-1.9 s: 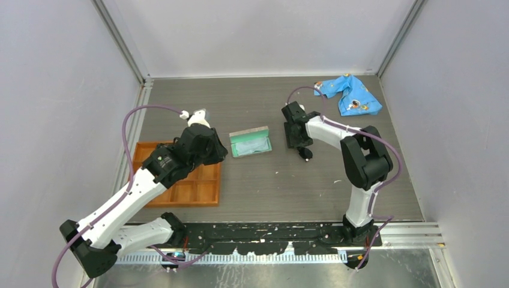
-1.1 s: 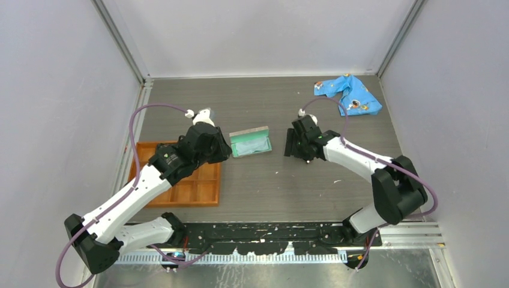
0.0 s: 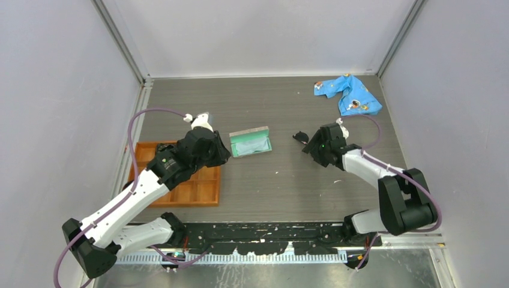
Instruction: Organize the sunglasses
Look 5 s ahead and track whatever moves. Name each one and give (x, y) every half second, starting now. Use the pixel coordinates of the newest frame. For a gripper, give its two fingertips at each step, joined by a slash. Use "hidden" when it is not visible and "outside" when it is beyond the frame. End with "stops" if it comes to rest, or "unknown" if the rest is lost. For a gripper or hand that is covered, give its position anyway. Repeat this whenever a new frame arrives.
black sunglasses: (308, 143) (308, 142) (309, 141) (315, 136) (314, 134) (314, 133) (315, 132) (318, 133) (320, 144) stops
robot's right gripper: (303, 150)/(314, 159) (291, 141)/(296, 152) (303, 135)/(306, 147) (317, 129)/(319, 140) (315, 131)/(316, 138) (317, 131)/(317, 137) (317, 132)/(317, 135) (321, 127)/(321, 129) (321, 141)/(322, 143) (325, 147)/(327, 154) (324, 143)/(329, 155)

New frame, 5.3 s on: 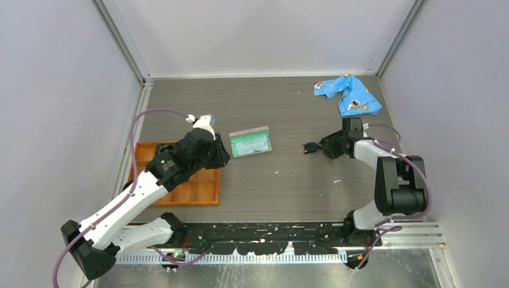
black sunglasses: (320, 146) (319, 146) (319, 145) (317, 147) (311, 150) (299, 149) (278, 154) (267, 151) (259, 148) (254, 145) (252, 144)
robot's left gripper: (224, 157)/(229, 156) (223, 156)/(228, 156) (222, 156)/(227, 155) (222, 155)/(227, 155) (223, 156)/(228, 156) (219, 155)/(224, 154) (200, 153)/(206, 152) (193, 156)/(200, 156) (183, 159)/(190, 158) (183, 160)/(190, 159) (177, 162)/(185, 161)
robot's right gripper: (321, 143)/(325, 151) (319, 144)/(323, 151) (319, 143)/(323, 148) (319, 145)/(321, 148) (312, 151)/(314, 154) (299, 150)/(301, 153) (278, 155)/(280, 158) (261, 145)/(262, 148) (257, 142)/(258, 145) (256, 142)/(257, 145) (253, 143)/(254, 146)

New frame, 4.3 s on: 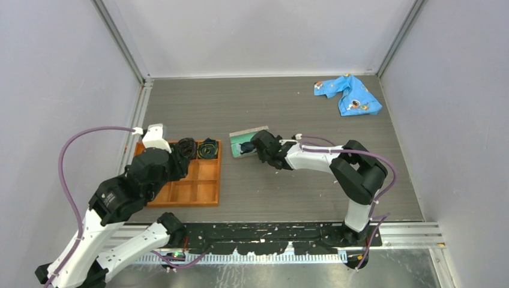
robot's left gripper: (182, 160)/(189, 159) (180, 161)/(187, 160) (174, 164)/(182, 163) stops

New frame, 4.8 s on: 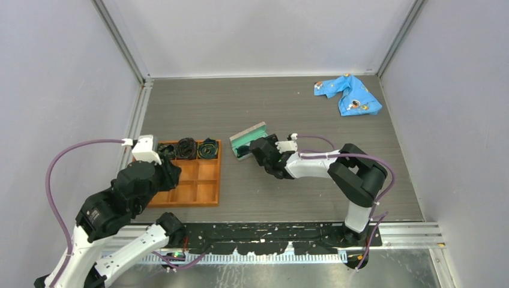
robot's right gripper: (252, 142)/(257, 151) (252, 147)/(254, 151) (255, 146)/(256, 149) (254, 149)/(256, 154) (253, 149)/(254, 150) (252, 146)/(253, 147) (251, 143)/(251, 144) (251, 143)/(251, 144) (249, 143)/(249, 143) (248, 141)/(252, 147) (259, 140)/(264, 146)

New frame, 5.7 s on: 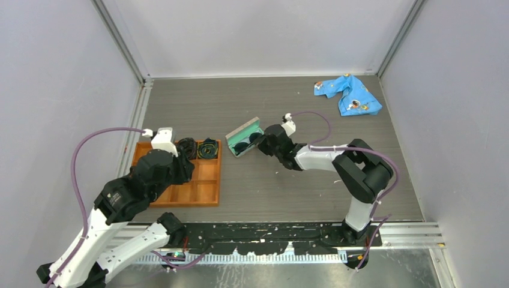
robot's left gripper: (187, 165)/(194, 164) (187, 165)/(194, 165) (188, 165)/(195, 165) (189, 165)/(196, 165) (200, 162)/(208, 163) (230, 138)/(247, 142) (237, 129)/(252, 138) (233, 126)/(245, 135) (236, 124)/(246, 131) (239, 129)/(246, 134) (239, 132)/(243, 135)
robot's right gripper: (255, 142)/(255, 142) (253, 145)/(253, 145) (251, 144)/(251, 144) (253, 145)/(253, 145) (263, 148)/(263, 149) (281, 144)/(287, 148) (292, 150)/(300, 156) (292, 155)/(300, 161) (293, 155)/(301, 161) stops

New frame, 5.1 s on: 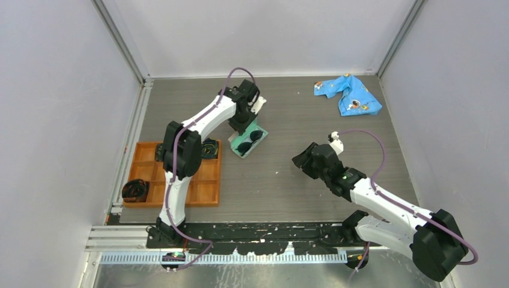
black sunglasses: (251, 142) (255, 144) (259, 148) stops
green glasses case: (247, 138) (252, 141) (255, 145) stops
robot's left gripper: (240, 132)/(242, 134) (245, 135)/(247, 137) (248, 140)/(252, 143) (247, 140)/(253, 144) (244, 138)/(250, 140) (243, 135)/(248, 135) (247, 134)/(251, 134) (247, 135)/(250, 135) (250, 137)/(252, 137) (252, 138)/(254, 138) (256, 140)/(258, 140)
robot's right gripper: (293, 159)/(301, 165) (292, 158)/(300, 164) (291, 159)/(299, 165) (283, 159)/(286, 161) (273, 151)/(276, 155) (269, 150)/(272, 153) stops

